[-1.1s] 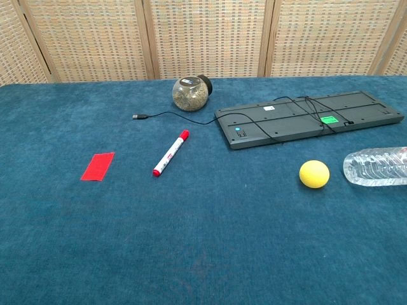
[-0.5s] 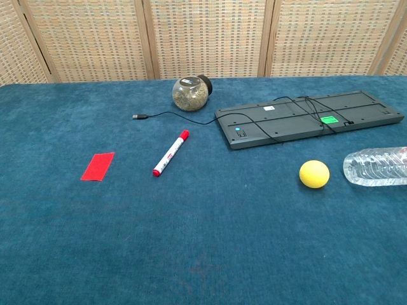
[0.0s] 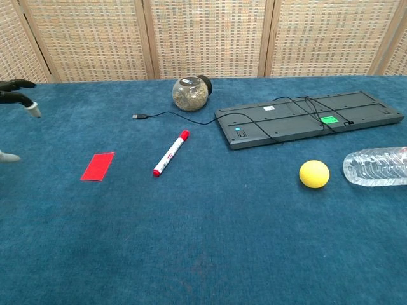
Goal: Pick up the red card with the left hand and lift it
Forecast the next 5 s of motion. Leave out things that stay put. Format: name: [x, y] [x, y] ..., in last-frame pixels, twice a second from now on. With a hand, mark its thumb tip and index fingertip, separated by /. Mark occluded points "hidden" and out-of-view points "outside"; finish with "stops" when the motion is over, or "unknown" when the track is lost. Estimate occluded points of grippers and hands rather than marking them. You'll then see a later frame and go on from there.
left robot hand: [20, 158]/[39, 117] [63, 169]/[78, 132] [89, 178]/[101, 144] [98, 179]/[108, 146] [102, 177]/[109, 144] [91, 167]/[102, 134] [88, 182]/[96, 156] [93, 181]/[99, 161] [95, 180]/[99, 162] [98, 170]/[97, 159] [102, 170]/[100, 168]

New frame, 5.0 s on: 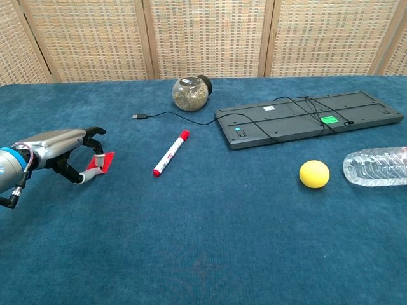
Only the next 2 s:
red card: [100, 163] [99, 165] [99, 155] [93, 117] [83, 97]
left robot hand: [102, 170]/[100, 168] [97, 175]/[95, 174] [96, 158]/[95, 158] [90, 108]/[89, 107] [76, 86]/[76, 84]

